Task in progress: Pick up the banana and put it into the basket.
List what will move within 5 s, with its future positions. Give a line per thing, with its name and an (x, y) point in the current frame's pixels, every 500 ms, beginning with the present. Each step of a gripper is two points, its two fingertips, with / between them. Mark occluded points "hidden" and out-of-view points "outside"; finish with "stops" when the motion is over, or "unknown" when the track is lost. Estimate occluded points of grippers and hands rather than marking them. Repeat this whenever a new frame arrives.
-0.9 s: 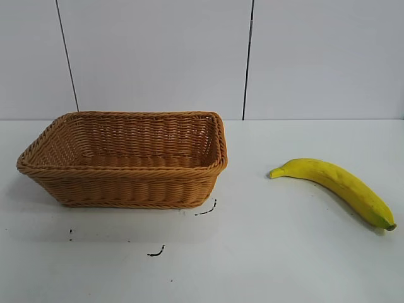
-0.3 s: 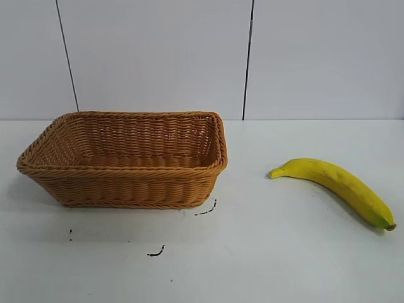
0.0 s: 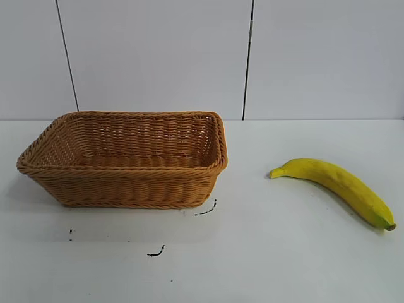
yellow banana: (341, 185) (341, 185) (341, 185) (341, 185) (341, 185) (341, 185) (339, 186) (345, 127) (294, 62) (184, 57) (134, 107)
robot's right gripper: outside outside (359, 83)/(389, 72) (340, 133)/(369, 123) (322, 177)/(350, 169) (319, 182)/(347, 174) (325, 188)/(345, 182) (337, 143)/(351, 140) (290, 64)/(302, 59) (182, 63)/(191, 54) (134, 111)/(141, 100)

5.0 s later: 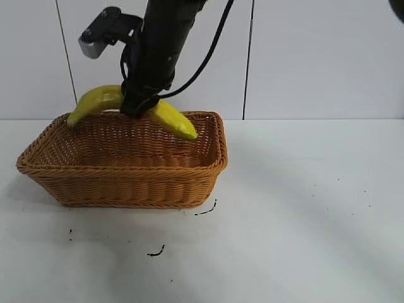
yellow banana: (134, 107) (131, 134) (135, 153) (136, 156) stops
robot's right gripper: (134, 111)/(141, 100) (132, 141)/(139, 130) (124, 141)/(144, 119) (162, 75)/(193, 71) (292, 74)/(323, 73) (340, 60)/(374, 59) (394, 67)/outside outside outside stops

